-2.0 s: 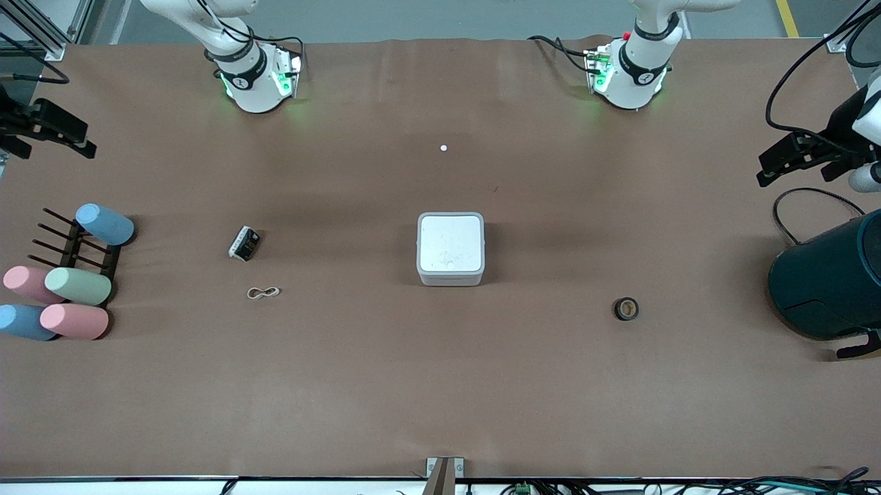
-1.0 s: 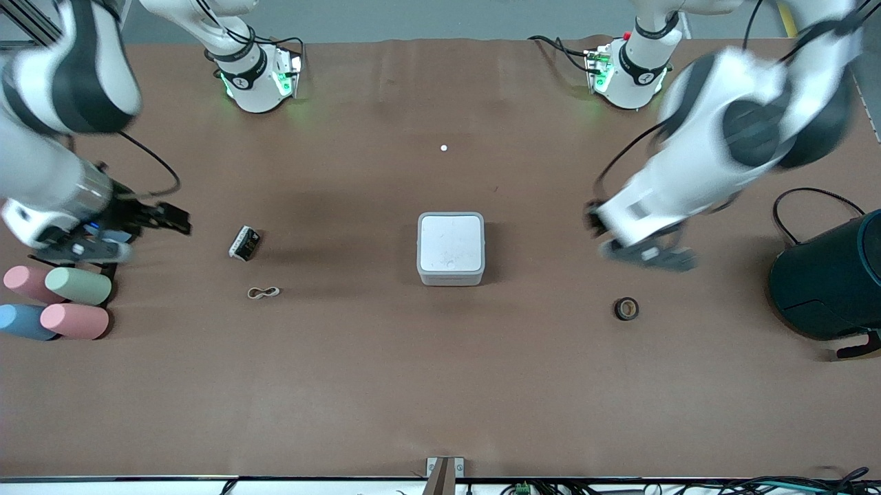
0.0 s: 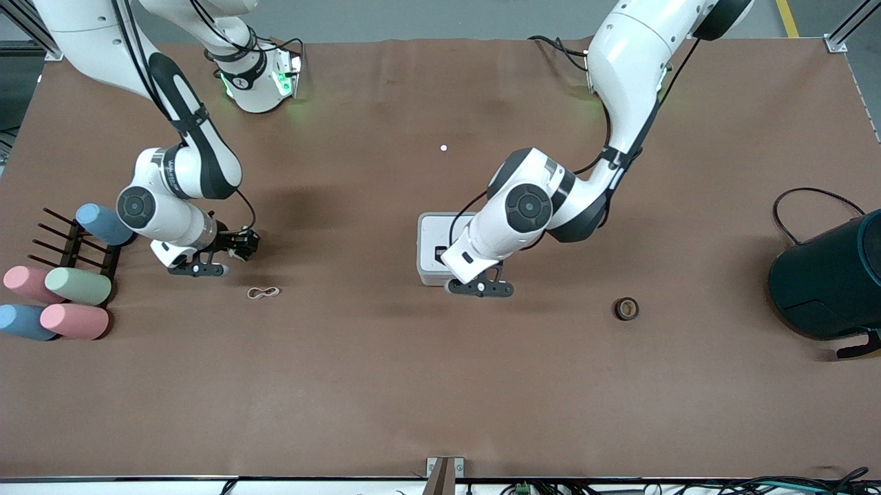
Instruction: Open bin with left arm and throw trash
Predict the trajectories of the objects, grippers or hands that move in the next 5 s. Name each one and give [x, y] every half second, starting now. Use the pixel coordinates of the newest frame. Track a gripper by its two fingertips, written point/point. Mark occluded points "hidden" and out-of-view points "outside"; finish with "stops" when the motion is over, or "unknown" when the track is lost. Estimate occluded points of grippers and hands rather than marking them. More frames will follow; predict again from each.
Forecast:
small black and white box: [244, 243] [240, 237] [247, 230] [322, 230] [425, 247] [440, 238] [437, 231] stops
robot's left gripper: [451, 265]/[451, 266] [445, 266]/[446, 266] [484, 266]/[484, 266] [562, 290]/[566, 291] [608, 297]/[638, 306] [606, 303]/[641, 315] [613, 304]/[647, 316] [618, 307]/[637, 314] [604, 311]/[622, 319] [516, 281]/[536, 285] [463, 250]/[483, 253]
robot's right gripper: [225, 247]/[253, 248] [237, 243]/[245, 244] [237, 235]/[245, 237] [322, 231]/[330, 235] [424, 250]/[430, 255] [437, 239]/[444, 244] [431, 234]/[440, 242] [417, 227]/[440, 247] [325, 235]/[350, 258] [270, 258]/[297, 285] [255, 274]/[274, 301]

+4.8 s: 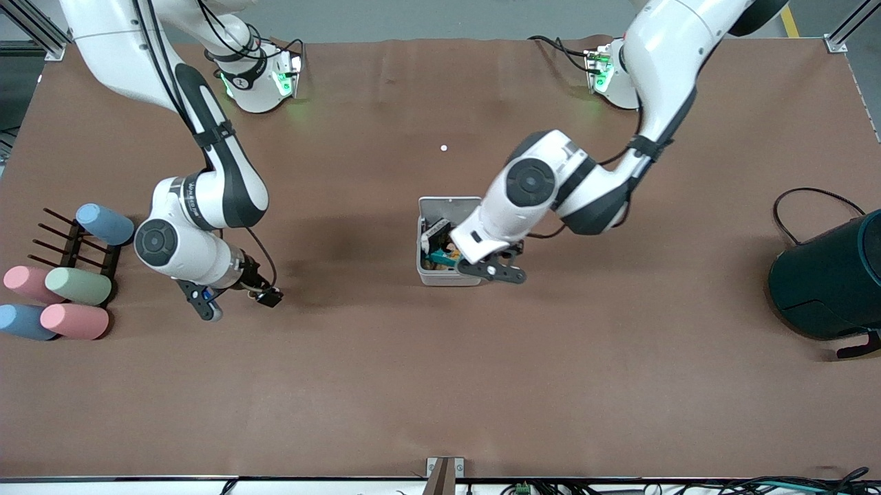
twisted white rubber band: [263, 292] [263, 292] [263, 292] [266, 293] [271, 297] [322, 282] [377, 265] [431, 249] [437, 249] stops
robot's left gripper: [469, 253]/[488, 257] [463, 250]/[482, 253] [458, 249]/[484, 252] [488, 266]/[530, 267] [628, 277]/[677, 268] [713, 239]/[768, 234] [757, 191]/[814, 187] [761, 193]/[820, 188] stops
robot's right gripper: [256, 269]/[278, 296] [255, 273]/[272, 301] [252, 282]/[266, 310] [260, 290]/[269, 309] [269, 298]/[271, 300] [315, 275]/[316, 278] [407, 248]/[409, 250] [432, 245]/[434, 246] [437, 230]/[451, 241] [416, 231]/[441, 251] [284, 199]/[313, 222]

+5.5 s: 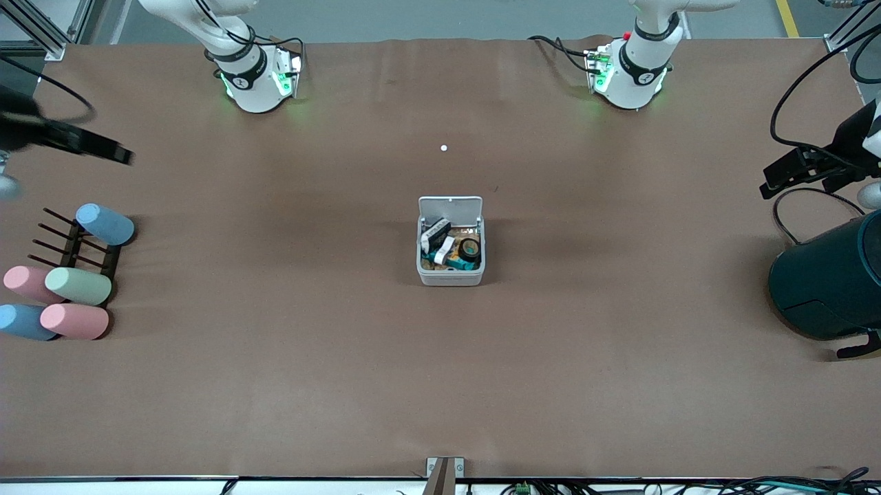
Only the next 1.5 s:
robot's right gripper: [88, 148]/[132, 159] [25, 137]/[83, 135] [31, 141]/[95, 136] [39, 151]/[102, 146]

